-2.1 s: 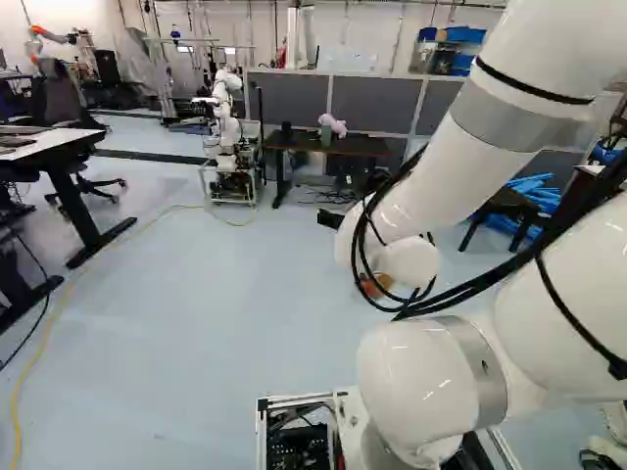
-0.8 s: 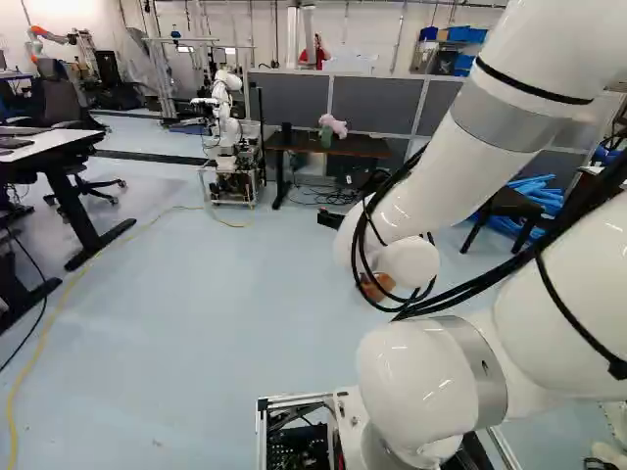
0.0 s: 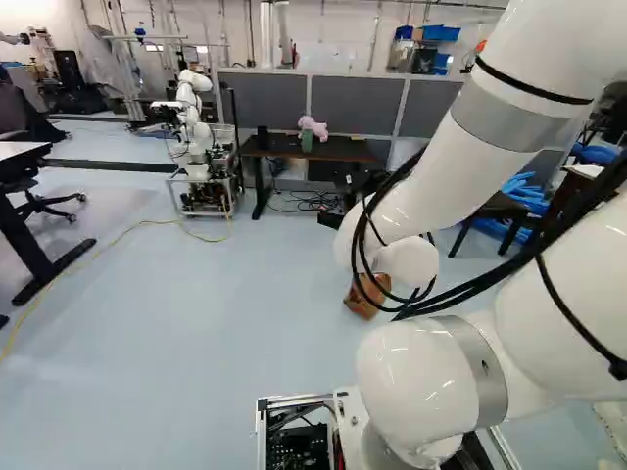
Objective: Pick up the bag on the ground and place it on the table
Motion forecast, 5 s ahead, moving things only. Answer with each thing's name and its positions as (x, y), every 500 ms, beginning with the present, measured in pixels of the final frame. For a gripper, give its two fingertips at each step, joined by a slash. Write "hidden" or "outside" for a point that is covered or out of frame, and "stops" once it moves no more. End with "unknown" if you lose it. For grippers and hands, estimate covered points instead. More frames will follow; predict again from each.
brown paper bag: (368, 293) (355, 304) (344, 315) (346, 324) stops
robot's right gripper: (324, 211)/(367, 209) (324, 211)/(367, 209) (324, 211)/(367, 209) (323, 209)/(366, 207) (323, 204)/(364, 203) (330, 209)/(369, 209) (335, 219)/(372, 221) (336, 230)/(371, 232) (334, 241)/(368, 242) (332, 250)/(364, 251) (331, 263)/(364, 265)

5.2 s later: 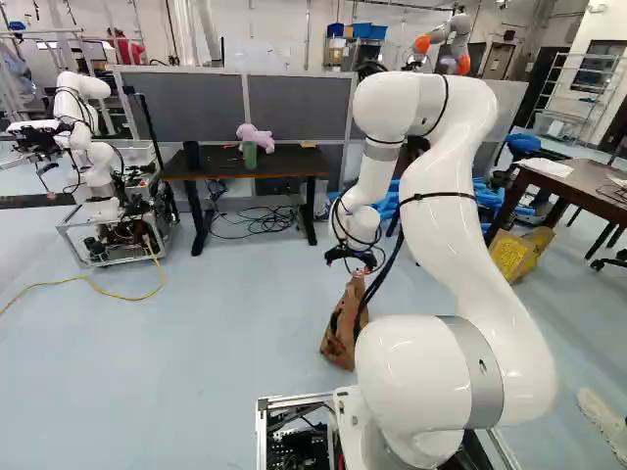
robot's right gripper: (331, 267)/(364, 272) (332, 276)/(363, 289) (332, 286)/(361, 303) (333, 292)/(361, 309) (334, 293)/(361, 309) (334, 292)/(359, 308) (333, 297)/(358, 313) (333, 302)/(356, 317) (342, 310)/(345, 312) (343, 309)/(344, 310) (344, 304)/(345, 305)

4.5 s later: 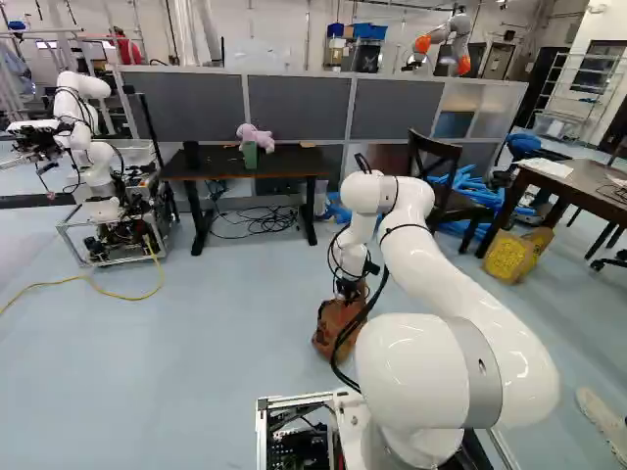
brown paper bag: (341, 326) (340, 323) (338, 324) (336, 325) (333, 327) (330, 331) (329, 336) (329, 338) (331, 336) (333, 334) (338, 331)

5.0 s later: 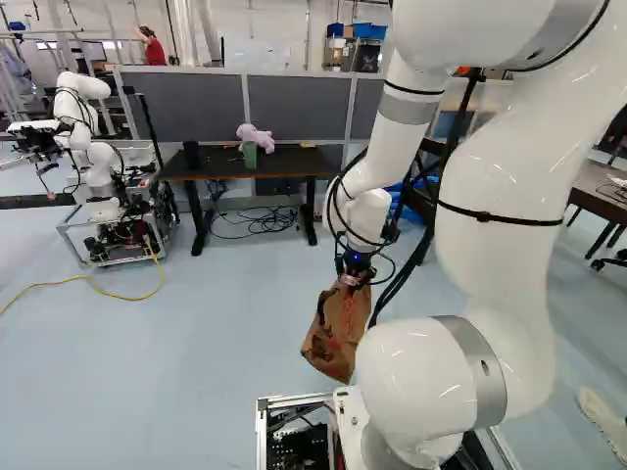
brown paper bag: (338, 331) (341, 328) (345, 322) (350, 316) (353, 310) (358, 300) (363, 288) (368, 274) (373, 261) (377, 249) (378, 246)
robot's right gripper: (345, 298)/(347, 299) (350, 294)/(351, 294) (355, 289)/(356, 290) (360, 283)/(361, 284) (365, 275)/(366, 276) (370, 267)/(371, 268) (374, 256)/(376, 257) (380, 237)/(382, 238) (385, 224)/(386, 225) (389, 219)/(391, 219) (390, 214)/(391, 214)

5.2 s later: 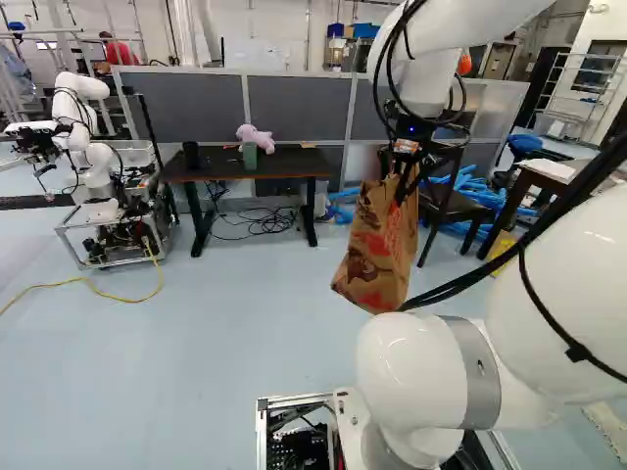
brown paper bag: (378, 246) (377, 246) (377, 246) (376, 246) (376, 246) (376, 246) (377, 246) (375, 246) (374, 245) (372, 239) (369, 229)
robot's right gripper: (390, 214)/(391, 214) (390, 214)/(391, 214) (390, 214)/(391, 214) (390, 214)/(391, 214) (390, 214)/(391, 214) (390, 214)/(391, 214) (390, 214)/(391, 214) (390, 214)/(391, 214) (389, 213)/(391, 214) (385, 207)/(387, 208) (381, 200)/(383, 200)

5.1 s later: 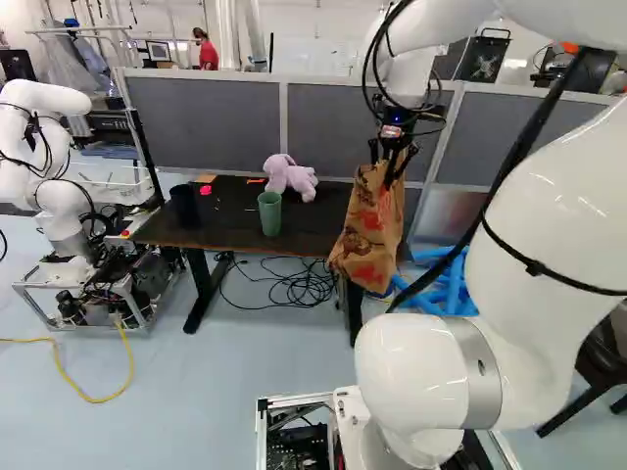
brown paper bag: (368, 227) (365, 219) (362, 212) (359, 209) stops
robot's right gripper: (380, 198)/(382, 199) (377, 191)/(378, 192) (373, 184)/(374, 184) (368, 186)/(369, 186) (361, 186)/(362, 186) (360, 187)/(361, 188) (348, 181)/(374, 189) (345, 171)/(381, 182) (347, 164)/(384, 175) (350, 159)/(390, 169) (354, 153)/(397, 163)

